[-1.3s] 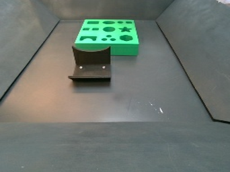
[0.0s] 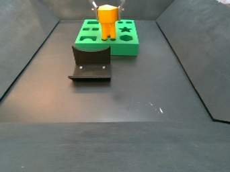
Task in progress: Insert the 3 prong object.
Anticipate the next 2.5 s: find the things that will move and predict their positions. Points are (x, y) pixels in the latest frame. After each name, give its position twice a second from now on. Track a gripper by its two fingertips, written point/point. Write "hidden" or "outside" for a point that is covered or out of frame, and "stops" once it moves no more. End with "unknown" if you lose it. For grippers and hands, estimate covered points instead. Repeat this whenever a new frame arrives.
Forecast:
orange three-prong peg: (108, 20) (108, 21) (107, 22) (106, 24) (107, 29) (107, 34)
robot gripper: (98, 20)/(119, 20) (98, 21)/(119, 22) (98, 22)/(118, 24) (98, 24)/(117, 26) (98, 29)/(117, 31) (99, 34)/(118, 36)

